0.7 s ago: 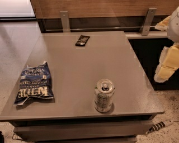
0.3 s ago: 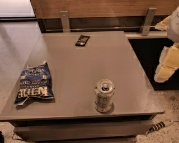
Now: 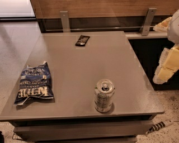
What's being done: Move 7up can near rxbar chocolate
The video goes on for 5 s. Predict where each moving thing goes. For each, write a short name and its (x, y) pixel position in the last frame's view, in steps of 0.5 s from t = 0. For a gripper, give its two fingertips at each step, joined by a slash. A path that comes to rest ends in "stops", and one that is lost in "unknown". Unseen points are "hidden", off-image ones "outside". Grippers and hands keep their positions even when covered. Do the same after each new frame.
robot gripper: (154, 28)/(156, 81) (154, 40)/(158, 92) (146, 47)/(151, 100) (137, 50)/(143, 104) (135, 46)/(140, 101) (129, 53)/(133, 107) (120, 65)/(121, 116) (113, 72)/(113, 122) (106, 81)/(103, 116) (101, 88)/(97, 108) (100, 89)/(96, 107)

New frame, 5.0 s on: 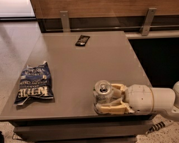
silver 7up can: (103, 97) (103, 94) (106, 77) (110, 55) (115, 35) (116, 28) (114, 26) (111, 26) (105, 27) (103, 30) (102, 33)
robot gripper: (100, 89)/(96, 107) (101, 85)/(97, 104) (104, 69)/(100, 87) (107, 49)/(104, 63) (110, 30)/(107, 41) (112, 24)/(108, 32) (111, 22)/(107, 28) (108, 22)/(104, 28) (102, 24)/(99, 29) (101, 27)/(97, 31) (99, 30)/(96, 35)

